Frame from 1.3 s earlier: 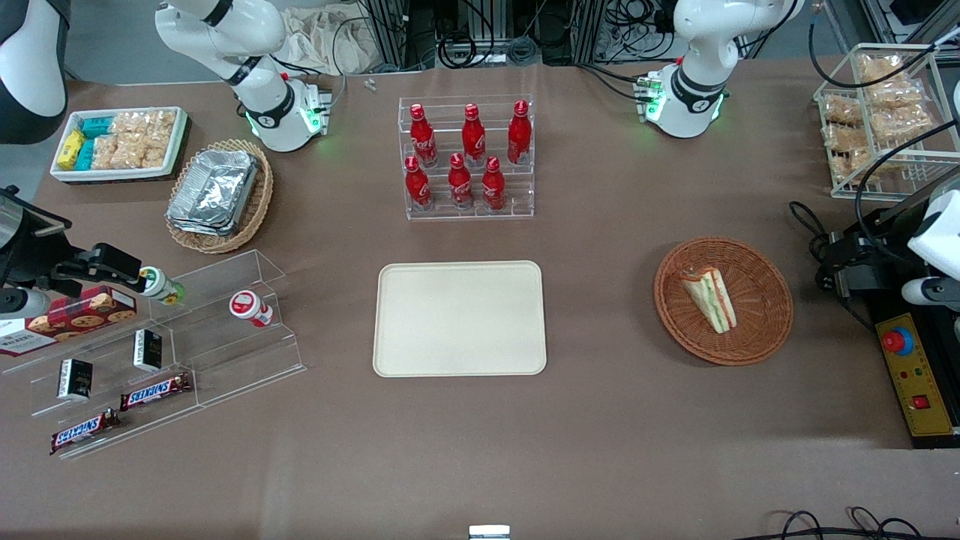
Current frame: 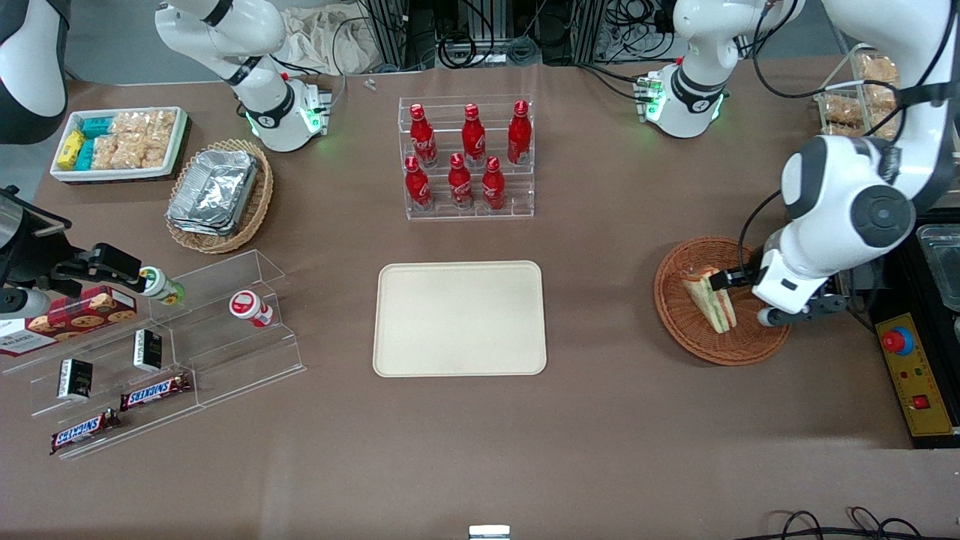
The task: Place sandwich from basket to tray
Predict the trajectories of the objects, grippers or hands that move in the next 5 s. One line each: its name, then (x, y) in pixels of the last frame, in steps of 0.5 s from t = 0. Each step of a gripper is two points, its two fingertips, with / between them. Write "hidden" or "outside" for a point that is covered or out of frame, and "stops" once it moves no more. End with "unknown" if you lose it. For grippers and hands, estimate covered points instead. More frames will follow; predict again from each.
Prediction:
wrapped triangular sandwich: (710, 299) (710, 299) (710, 299) (725, 296) (752, 292) (762, 289) (667, 299) (573, 309) (538, 314) (527, 317) (516, 319)
right gripper: (746, 294)/(771, 294) (723, 293)/(749, 290) (710, 298)/(736, 294) (721, 300)/(745, 293) (749, 297)/(771, 290) (759, 295)/(779, 288) (662, 302)/(681, 298) (565, 309)/(583, 308) (538, 313)/(558, 312) (539, 316)/(562, 315) (540, 319)/(566, 318)

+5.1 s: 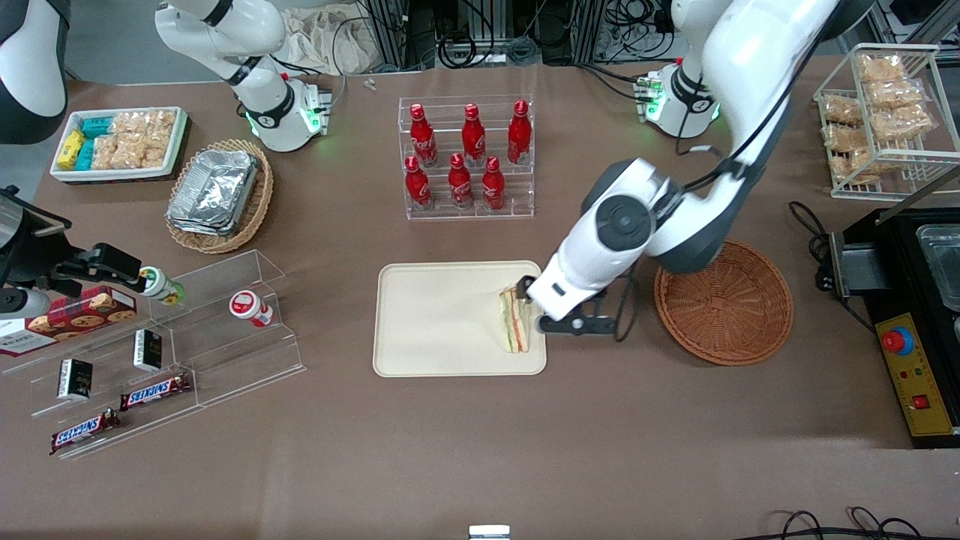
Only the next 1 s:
right gripper: (540, 320)/(567, 318) (640, 299)/(668, 297) (740, 279)/(770, 276)

